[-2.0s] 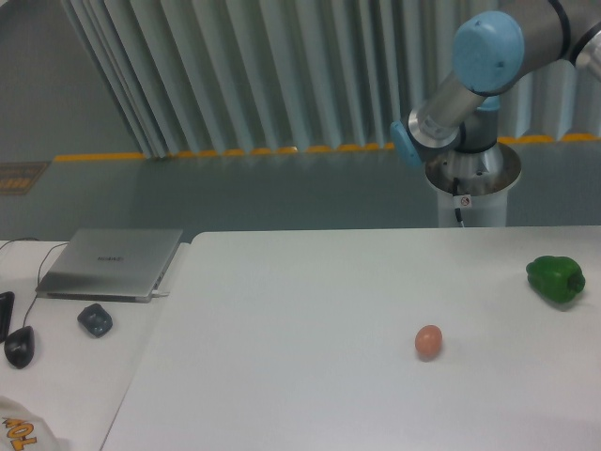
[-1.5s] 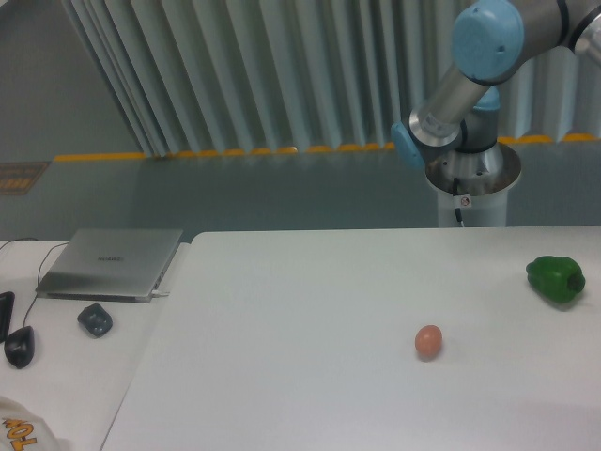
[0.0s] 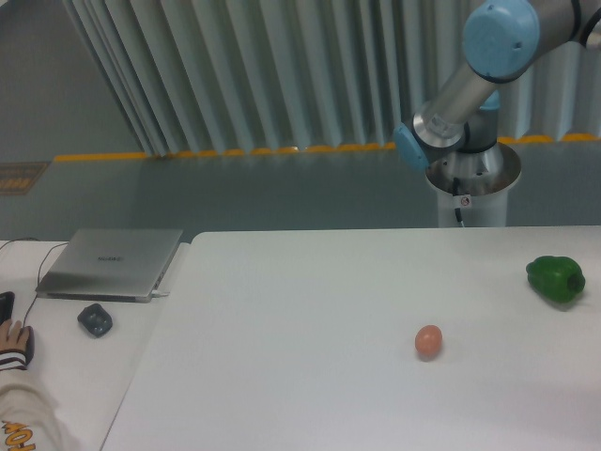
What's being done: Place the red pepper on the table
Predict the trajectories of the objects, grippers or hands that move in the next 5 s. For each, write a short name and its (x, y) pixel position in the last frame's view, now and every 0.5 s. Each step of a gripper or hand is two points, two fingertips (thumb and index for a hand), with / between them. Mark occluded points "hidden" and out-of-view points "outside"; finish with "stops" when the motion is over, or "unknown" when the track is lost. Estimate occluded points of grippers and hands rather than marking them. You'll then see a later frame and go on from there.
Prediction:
person's hand: (0, 336)/(8, 320) (7, 335)/(17, 322) stops

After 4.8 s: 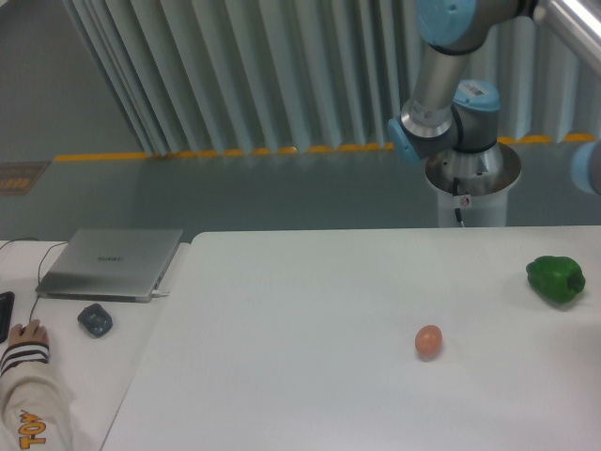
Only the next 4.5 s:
red bell pepper: hidden (594, 357) (522, 364) (491, 369) (485, 372) (485, 379) stops
gripper: outside outside/(574, 359) (542, 358)/(498, 363) (512, 364)/(473, 366) (507, 368)/(471, 365) (511, 371)/(470, 367) (517, 360)/(468, 351) (561, 340)/(510, 327) outside/(583, 280) outside

